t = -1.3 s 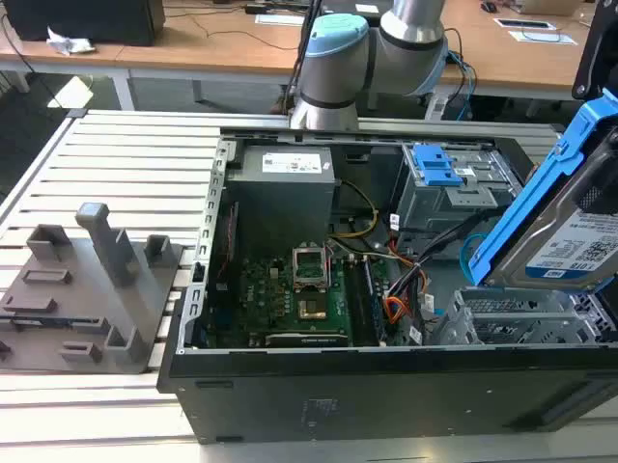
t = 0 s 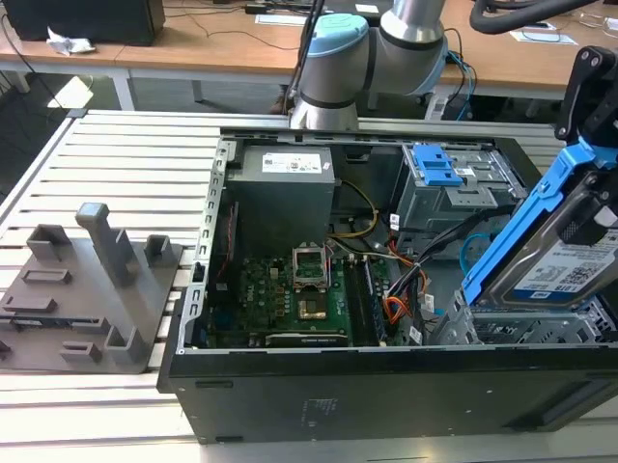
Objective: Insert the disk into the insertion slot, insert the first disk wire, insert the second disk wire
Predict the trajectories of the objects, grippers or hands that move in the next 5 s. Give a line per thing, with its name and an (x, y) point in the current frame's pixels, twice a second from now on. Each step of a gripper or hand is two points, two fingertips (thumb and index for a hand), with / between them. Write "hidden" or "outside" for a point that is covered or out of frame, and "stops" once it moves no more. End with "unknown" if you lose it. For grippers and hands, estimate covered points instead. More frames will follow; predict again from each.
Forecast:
hard drive in blue caddy: (559, 234) (558, 234) (558, 233) (557, 232) (554, 239) (551, 245) (548, 251) (542, 257) (536, 262) (520, 296) (511, 315)
gripper: (554, 207)/(572, 234) (561, 205)/(579, 231) (556, 208)/(573, 234) (551, 208)/(568, 233) (549, 211)/(565, 236) (550, 218)/(566, 243) (542, 227)/(558, 252) (535, 237)/(550, 261) (527, 247)/(541, 271) (526, 243)/(544, 274) (533, 258)/(534, 260)

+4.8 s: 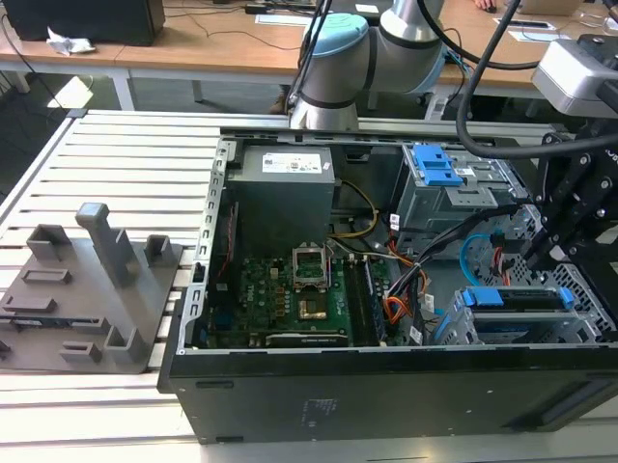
gripper: (529, 250)/(539, 268) (534, 258)/(534, 259) (534, 258)/(534, 259) (545, 257)/(545, 258) (550, 243)/(551, 244) (539, 232)/(539, 232) (526, 233)/(526, 233) (525, 233)/(525, 234) (521, 226)/(529, 241) (513, 225)/(521, 239) (509, 231)/(517, 245)

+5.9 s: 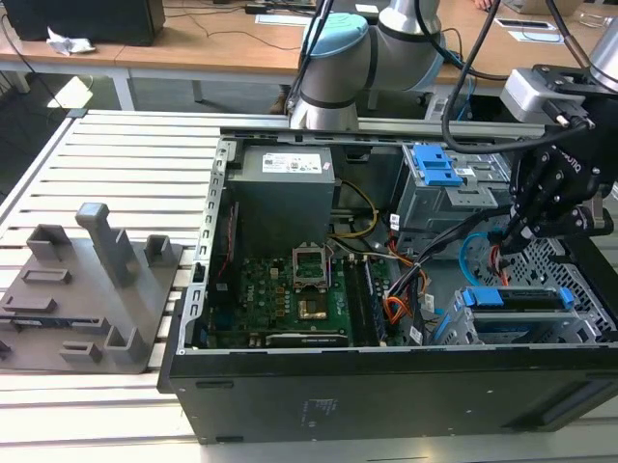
multicolored power cable with black connector: (501, 258) (501, 258) (507, 267) (516, 276) (520, 279) stops
gripper: (508, 236)/(512, 244) (509, 238)/(512, 243) (518, 244)/(520, 249) (533, 273)/(536, 278) (536, 277)/(539, 282) (538, 278)/(541, 283) (540, 280)/(543, 286) (539, 283)/(542, 288) (539, 284)/(542, 289) (539, 284)/(542, 290) (548, 263)/(557, 279)

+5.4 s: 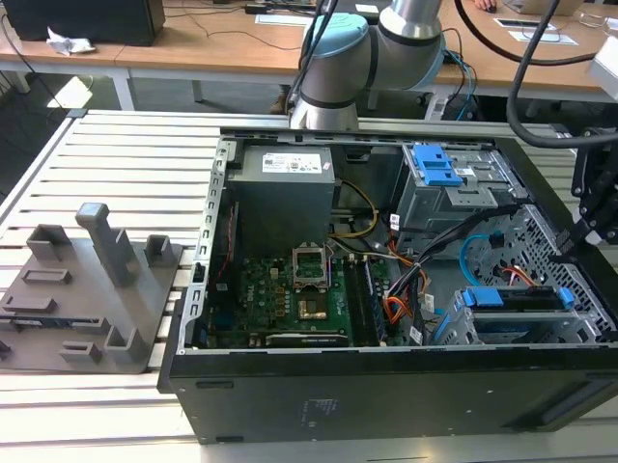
human hand: (493, 7)/(488, 11) (495, 5)/(494, 9) (497, 4)/(500, 7) (498, 3)/(505, 6) (498, 3)/(505, 6) (498, 3)/(505, 6) (502, 4)/(513, 8) (503, 4)/(518, 9) stops
gripper: (569, 247)/(569, 248) (569, 247)/(569, 247) (540, 247)/(540, 247) (537, 247)/(537, 247) (536, 246)/(538, 248) (525, 236)/(535, 253) (517, 241)/(529, 258) (501, 226)/(512, 241) (487, 216)/(497, 230) (484, 219)/(495, 232) (483, 229)/(495, 242)

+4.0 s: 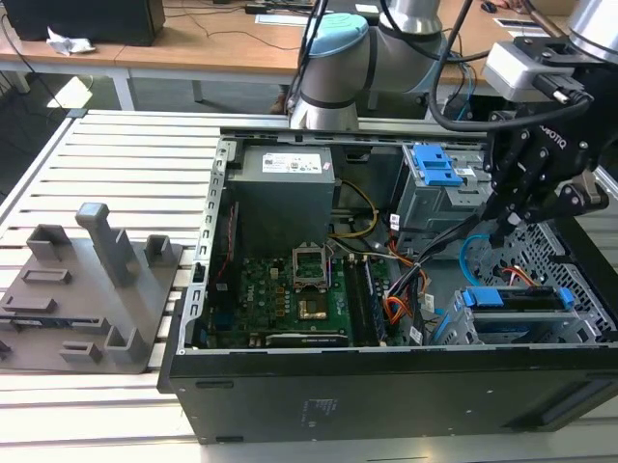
blue SATA cable: (474, 254) (474, 254) (474, 254) (473, 254) (474, 256) (475, 260) (477, 265) (478, 266) (480, 266) (483, 266) (488, 266)
human hand: (503, 5)/(520, 10) (503, 5)/(519, 9) (503, 4)/(518, 9) (503, 4)/(517, 8) (503, 4)/(516, 8) (503, 3)/(515, 7) (503, 3)/(515, 7) (503, 3)/(515, 7) (502, 3)/(513, 6) (501, 3)/(510, 6) (499, 3)/(506, 6)
gripper: (487, 216)/(497, 230) (484, 219)/(495, 232) (483, 229)/(495, 242) (483, 231)/(494, 244) (486, 235)/(490, 240) (487, 237)/(491, 241) (501, 270)/(506, 275) (502, 272)/(506, 277) (503, 273)/(507, 278) (503, 275)/(506, 280) (518, 277)/(521, 282)

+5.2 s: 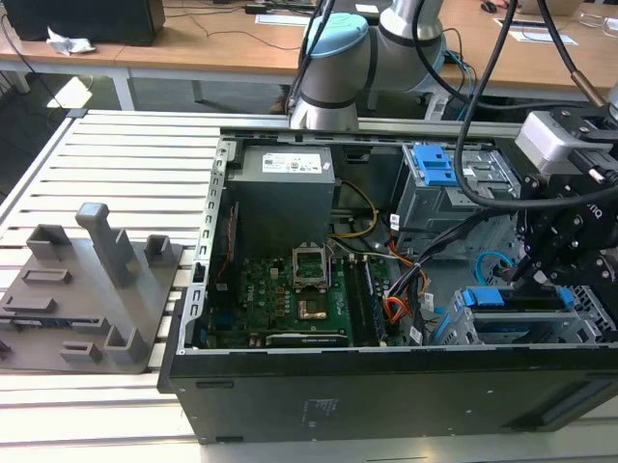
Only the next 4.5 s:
human hand: (498, 3)/(505, 6) (498, 3)/(505, 6) (498, 3)/(505, 6) (498, 3)/(505, 6) (498, 3)/(505, 6) outside outside (493, 7)/(488, 11) stops
gripper: (519, 279)/(522, 284) (517, 281)/(520, 286) (516, 283)/(519, 289) (514, 286)/(518, 292) (521, 273)/(528, 284) (531, 274)/(531, 275) (532, 278)/(532, 278) (529, 282)/(529, 282) stops

